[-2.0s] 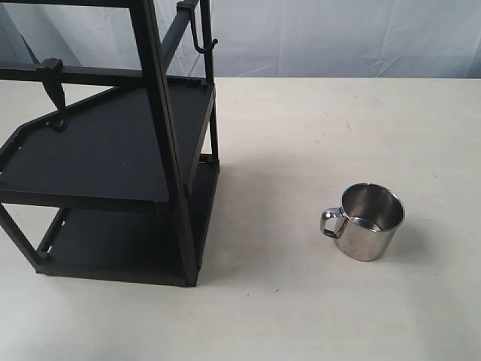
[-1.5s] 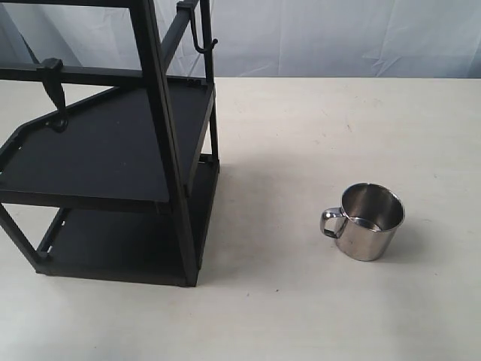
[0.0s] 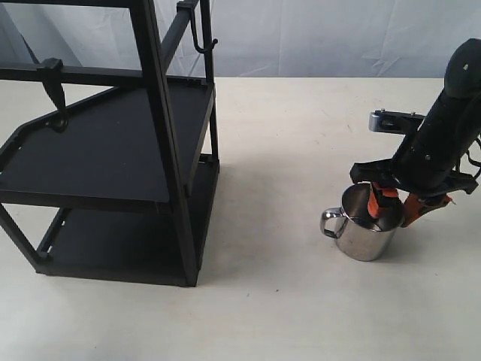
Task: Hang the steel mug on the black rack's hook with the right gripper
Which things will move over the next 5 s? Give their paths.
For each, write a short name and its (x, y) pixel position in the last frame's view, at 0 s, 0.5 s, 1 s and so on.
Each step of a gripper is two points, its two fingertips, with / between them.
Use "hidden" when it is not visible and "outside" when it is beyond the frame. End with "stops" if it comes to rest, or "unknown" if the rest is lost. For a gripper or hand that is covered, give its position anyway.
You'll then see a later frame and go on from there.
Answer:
steel mug: (367, 222) (349, 224) (261, 253) (148, 216) (71, 182) (64, 180) (62, 180) (66, 182) (69, 182) (73, 182) (75, 183)
robot's right gripper: (371, 218)/(403, 221) (379, 231)/(382, 231) (295, 279)/(297, 280) (159, 247)/(161, 250) (95, 225)/(98, 229) (80, 243)/(83, 247) (91, 228)/(94, 232) (94, 226)/(96, 230) (95, 227)/(104, 240) (91, 206)/(112, 229) (97, 218)/(117, 241)

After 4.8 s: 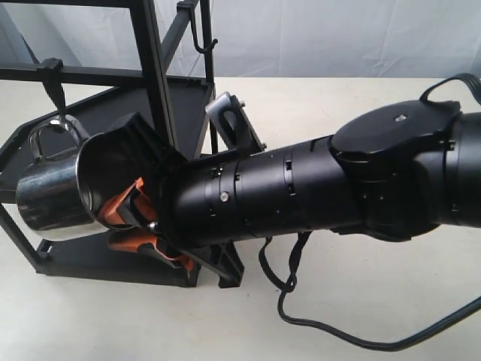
robot's right gripper: (98, 217)/(118, 239) (84, 215)/(120, 254) (90, 201)/(131, 238) (269, 134)/(270, 134) (373, 80)/(374, 79) outside outside outside outside stops

